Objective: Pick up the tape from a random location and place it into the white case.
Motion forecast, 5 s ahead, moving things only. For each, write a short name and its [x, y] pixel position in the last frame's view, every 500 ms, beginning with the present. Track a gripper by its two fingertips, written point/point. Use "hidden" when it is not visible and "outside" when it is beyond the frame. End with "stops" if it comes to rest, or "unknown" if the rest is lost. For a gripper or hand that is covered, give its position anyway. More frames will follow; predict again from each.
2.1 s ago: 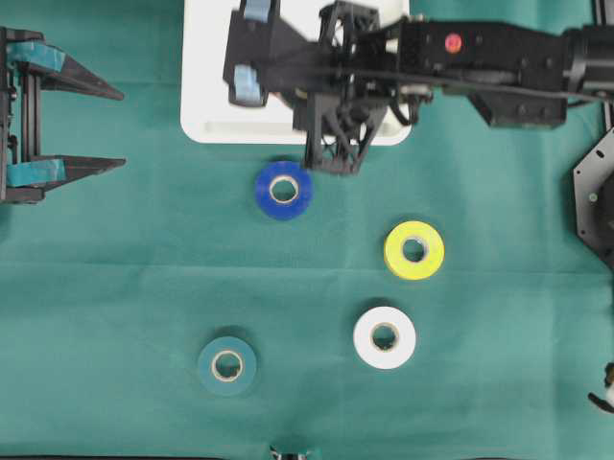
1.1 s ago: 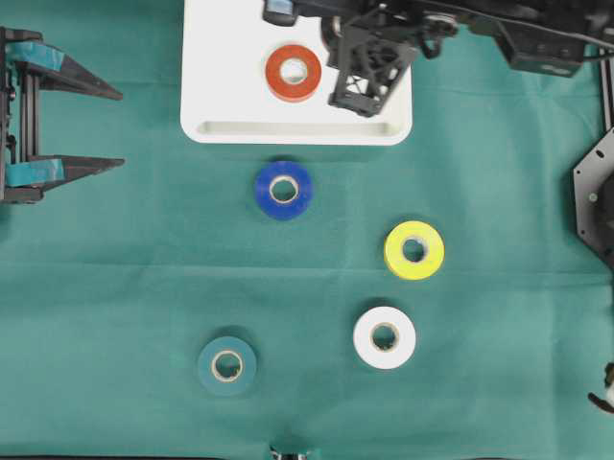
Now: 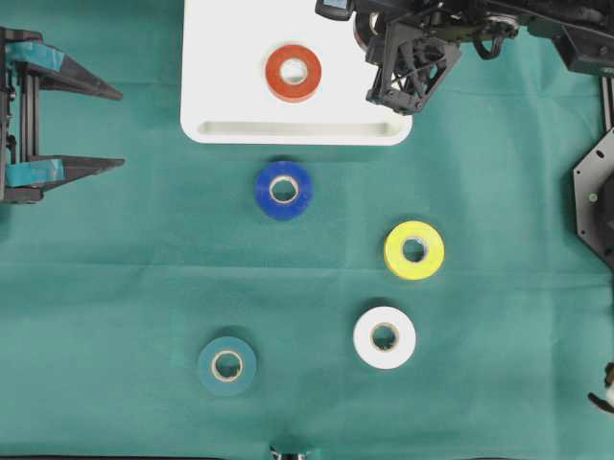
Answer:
black tape roll: [383, 29] [370, 48] [354, 70] [358, 74] [360, 80] stops
robot's right gripper: [364, 54]/[374, 32] [351, 72]/[359, 52] [338, 95]/[345, 77] [342, 94]/[349, 76] [335, 110]/[356, 60] [341, 96]/[363, 44] [360, 47]/outside [360, 42]/outside [341, 125]/[362, 60] [339, 204]/[352, 136] [342, 202]/[355, 134]

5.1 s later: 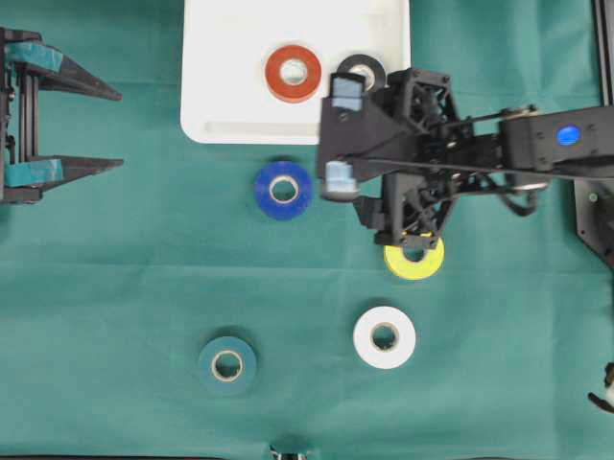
robot's left gripper: [122, 93]/[121, 171] [121, 93]/[120, 172] [119, 91]/[118, 171] [119, 97]/[117, 176] [120, 103]/[116, 183] [121, 140]/[109, 219] [126, 158]/[110, 236] [165, 151]/[153, 228] [247, 157]/[237, 235] [299, 149]/[292, 228] [295, 149]/[288, 227]
robot's right gripper: [347, 202]/[359, 133] [385, 199]/[394, 127] [430, 194]/[437, 125] [449, 200]/[450, 133] [448, 194]/[450, 129] stops

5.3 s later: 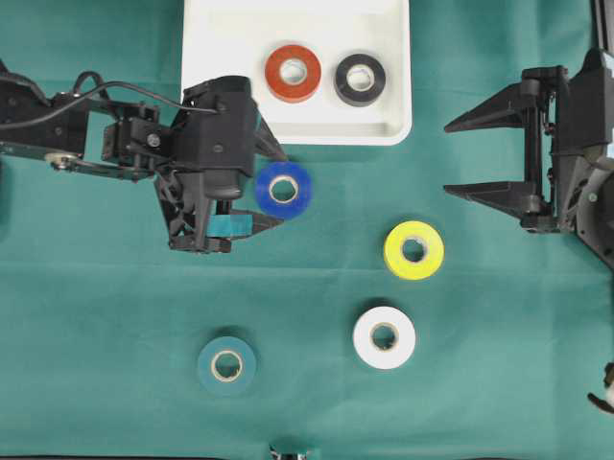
robot's left gripper: [284, 154]/[277, 230] [278, 157]/[270, 232] [279, 155]/[271, 231] [281, 155]/[273, 231] [282, 167]/[274, 239] [280, 187]/[273, 251] [284, 195]/[277, 256] [287, 196]/[281, 256] [283, 215]/[281, 234] [283, 217]/[282, 231] [280, 211]/[278, 226]

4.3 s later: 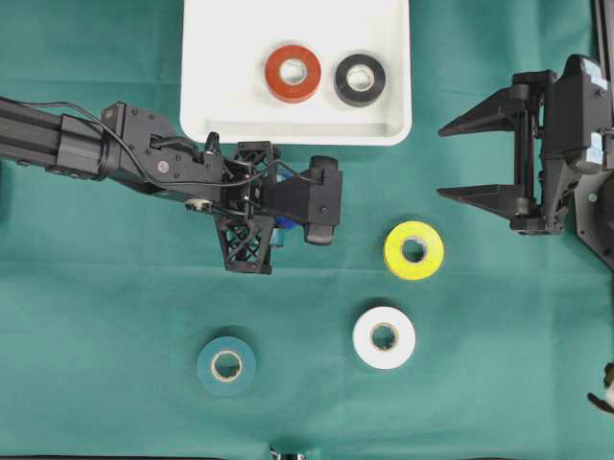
blue tape roll: [283, 201] [280, 198] [274, 189] [261, 169] [255, 155] [255, 148] [259, 126] [254, 62] [237, 32] [223, 25] [224, 32]
robot's left gripper: [283, 217]/[282, 231] [281, 217]/[280, 231] [275, 202]/[274, 218] [272, 181]/[270, 200] [260, 162]/[258, 183] [260, 160]/[257, 181] [261, 139]/[260, 159] [255, 56]/[258, 75] [245, 51]/[248, 70] [225, 38]/[229, 56] [226, 42]/[229, 61]

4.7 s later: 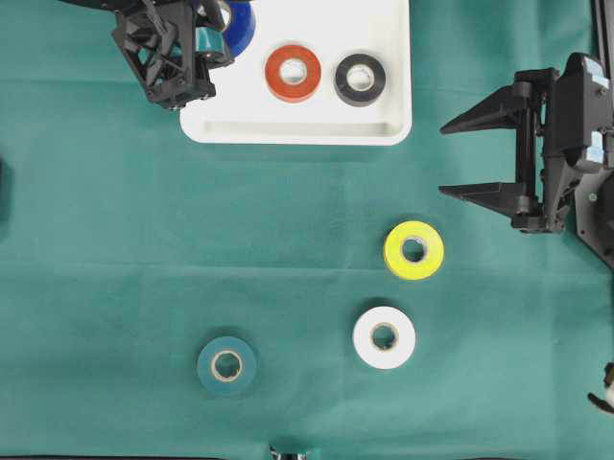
blue tape roll: [222, 22] [225, 40] [229, 58] [232, 74] [234, 82] stops
robot's left gripper: [226, 37]/[229, 56] [230, 51]/[233, 69] [234, 73]/[237, 88] [239, 81]/[243, 95] [235, 70]/[247, 117] [233, 59]/[247, 120] [229, 17]/[242, 88] [227, 29]/[235, 106] [237, 98]/[234, 178] [221, 99]/[217, 179] [189, 90]/[186, 174]

